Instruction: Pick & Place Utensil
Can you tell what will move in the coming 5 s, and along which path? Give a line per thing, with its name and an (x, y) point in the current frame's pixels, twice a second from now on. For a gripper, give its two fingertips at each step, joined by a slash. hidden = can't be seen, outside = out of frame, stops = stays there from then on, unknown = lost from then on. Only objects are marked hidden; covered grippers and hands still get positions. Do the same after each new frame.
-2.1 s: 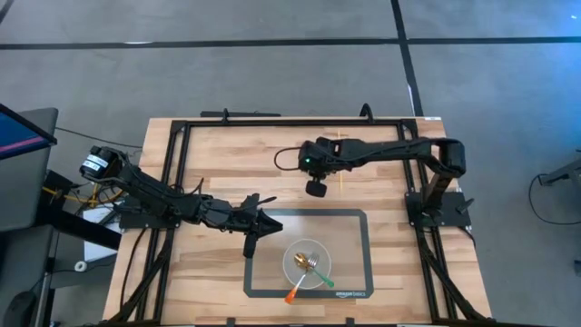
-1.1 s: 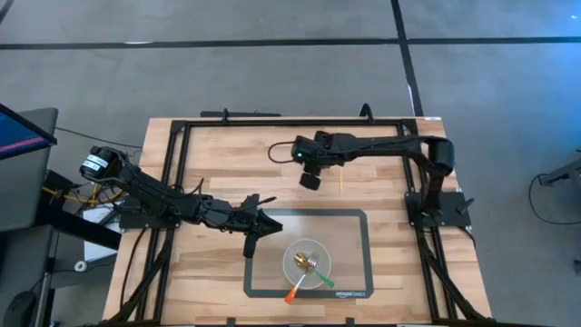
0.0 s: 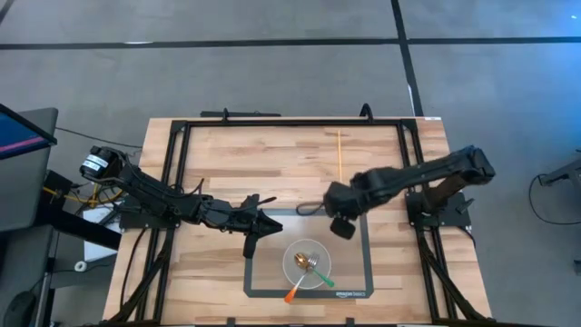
robot's right gripper: (344, 208)/(344, 208) (347, 236)/(348, 236) (346, 236)/(347, 233) (348, 235)/(350, 232) (345, 192)/(347, 188) (336, 159)/(339, 157) (332, 153)/(335, 151) (337, 148)/(340, 147) (336, 150)/(339, 149) (337, 158)/(340, 157) (337, 162)/(340, 161)

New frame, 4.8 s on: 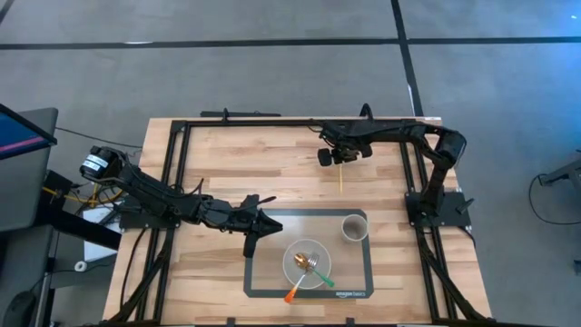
yellow straw: (340, 161) (342, 163) (335, 170) (324, 176) (331, 188) (339, 198) (338, 205) (337, 210) stops
robot's right gripper: (338, 160)/(341, 159) (341, 168)/(344, 167) (339, 172)/(340, 171) (326, 179)/(326, 179) (343, 189)/(343, 189) (342, 210)/(342, 210) (341, 215)/(342, 213) (342, 219)/(345, 213) (343, 211)/(346, 205) (331, 203)/(334, 198) (330, 203)/(331, 201)

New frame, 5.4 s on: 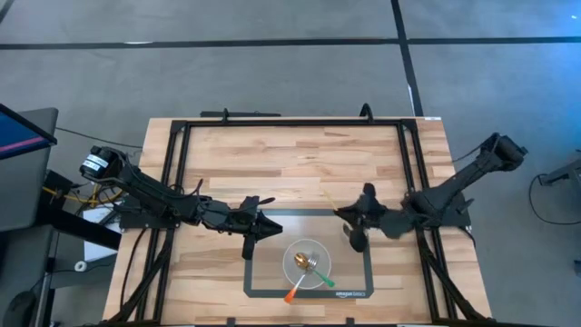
yellow straw: (337, 210) (344, 219) (340, 221) stops
robot's left gripper: (283, 229)/(282, 231) (282, 229)/(282, 231) (282, 229)/(282, 231) (280, 227)/(280, 229) (225, 216)/(224, 219) (215, 207)/(214, 210) (219, 198)/(219, 200) (222, 199)/(222, 201) (225, 189)/(225, 191) (229, 191)/(229, 193) (231, 193)/(231, 195)
robot's right gripper: (333, 212)/(333, 212) (341, 218)/(341, 218) (343, 220)/(345, 214) (355, 210)/(357, 203) (371, 213)/(370, 205) (361, 206)/(360, 199) (362, 195)/(361, 188) stops

